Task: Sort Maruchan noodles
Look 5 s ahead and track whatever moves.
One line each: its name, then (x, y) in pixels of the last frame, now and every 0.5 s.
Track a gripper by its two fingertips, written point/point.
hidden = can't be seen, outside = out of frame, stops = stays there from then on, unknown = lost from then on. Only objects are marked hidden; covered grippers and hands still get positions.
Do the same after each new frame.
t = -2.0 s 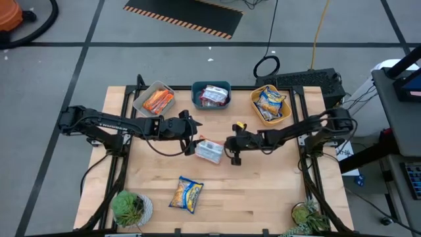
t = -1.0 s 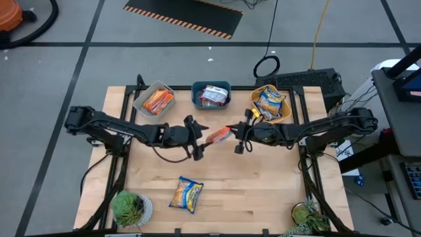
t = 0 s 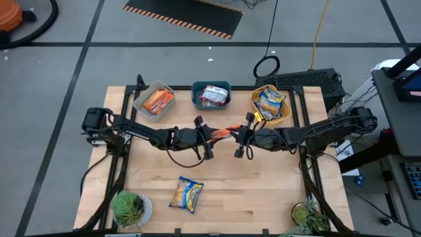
orange noodle packet: (224, 132) (224, 133) (224, 133) (223, 134) (218, 129) (195, 110) (167, 88) (156, 85) (154, 88) (153, 91) (153, 94)
robot's left gripper: (220, 130)/(222, 137) (220, 131)/(221, 137) (220, 131)/(221, 137) (219, 132)/(220, 137) (217, 129)/(218, 135) (191, 111)/(194, 117) (160, 90)/(164, 93) (146, 85)/(150, 89) (147, 88)/(152, 92) (144, 92)/(149, 96) (145, 97)/(151, 101)
robot's right gripper: (226, 130)/(226, 130) (226, 130)/(226, 130) (226, 130)/(226, 130) (225, 131)/(226, 129) (228, 130)/(228, 128) (242, 124)/(244, 121) (243, 131)/(245, 127) (248, 133)/(249, 129) stops

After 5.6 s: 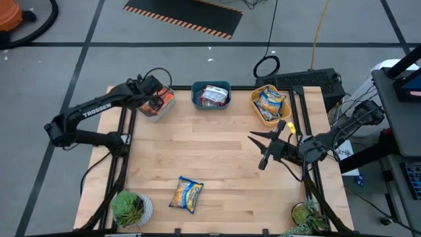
blue and yellow snack bag: (186, 194) (186, 194) (186, 194) (186, 194) (186, 194) (186, 194) (188, 193) (193, 189) (198, 184) (211, 166) (213, 167)
robot's left gripper: (143, 89)/(152, 96) (169, 120)/(174, 130) (180, 146)/(182, 158) (181, 161)/(182, 175) (181, 161)/(182, 175) (181, 161)/(182, 174) (181, 160)/(182, 174) (181, 160)/(181, 174) (186, 162)/(188, 176) (200, 165)/(200, 180) (204, 162)/(206, 176)
robot's right gripper: (248, 135)/(250, 132) (232, 153)/(233, 149) (201, 192)/(200, 185) (199, 198)/(198, 189) (201, 190)/(199, 181) (201, 191)/(200, 183) (202, 189)/(201, 186) (199, 183)/(199, 183) (201, 175)/(201, 175) (207, 163)/(207, 163) (208, 162)/(208, 162)

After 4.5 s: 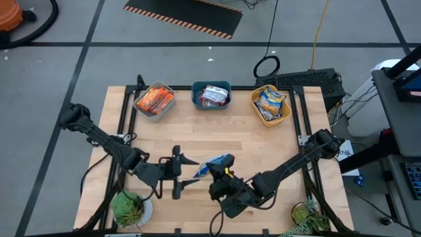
blue and yellow snack bag: (211, 166) (213, 167) (212, 167) (212, 164) (211, 164) (210, 172) (213, 174) (214, 174) (213, 175) (214, 171) (222, 148)
robot's left gripper: (200, 165)/(200, 180) (204, 162)/(206, 176) (206, 161)/(209, 175) (205, 160)/(207, 171) (205, 162)/(206, 167) (207, 171)/(207, 177) (209, 171)/(209, 177) (210, 172)/(210, 179) (210, 172)/(210, 179) (209, 172)/(209, 180) (194, 155)/(198, 169)
robot's right gripper: (207, 163)/(207, 163) (208, 162)/(208, 162) (209, 159)/(209, 159) (208, 159)/(208, 159) (208, 160)/(208, 160) (218, 173)/(220, 166) (228, 194)/(228, 178) (221, 183)/(224, 163) (217, 178)/(218, 162) (217, 175)/(217, 167) (226, 148)/(228, 140)

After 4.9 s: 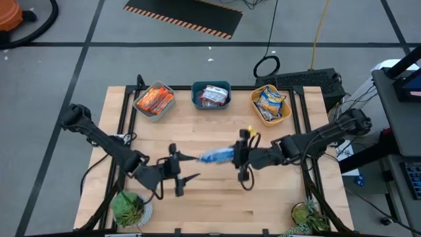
blue and yellow snack bag: (218, 156) (237, 117) (255, 104) (263, 104) (268, 104) stops
robot's left gripper: (199, 158)/(202, 173) (185, 145)/(189, 159) (187, 132)/(192, 145) (189, 122)/(193, 135) (190, 122)/(194, 135) (189, 122)/(193, 135) (188, 120)/(191, 133) (162, 107)/(165, 114) (151, 115)/(152, 118) (164, 121)/(164, 124) (167, 127)/(167, 130)
robot's right gripper: (223, 158)/(223, 150) (240, 121)/(243, 115) (263, 108)/(267, 103) (274, 108)/(277, 103) (275, 108)/(280, 103) (277, 107)/(283, 102) (268, 100)/(275, 93) (253, 101)/(255, 95) (251, 101)/(252, 101) (251, 115)/(251, 115) (255, 119)/(255, 118)

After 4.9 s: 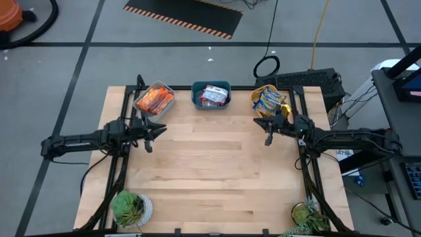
robot's left gripper: (167, 126)/(167, 129) (168, 130)/(168, 133) (168, 132)/(168, 134) (168, 131)/(168, 134) (168, 131)/(168, 134) (168, 131)/(168, 133) (168, 131)/(168, 133) (168, 130)/(168, 133) (169, 135)/(168, 139) (166, 138)/(166, 141) (165, 140)/(165, 144)
robot's right gripper: (253, 118)/(253, 118) (257, 118)/(257, 118) (262, 120)/(262, 120) (264, 123)/(264, 122) (265, 124)/(265, 124) (263, 133)/(263, 133) (263, 143)/(263, 143) stops

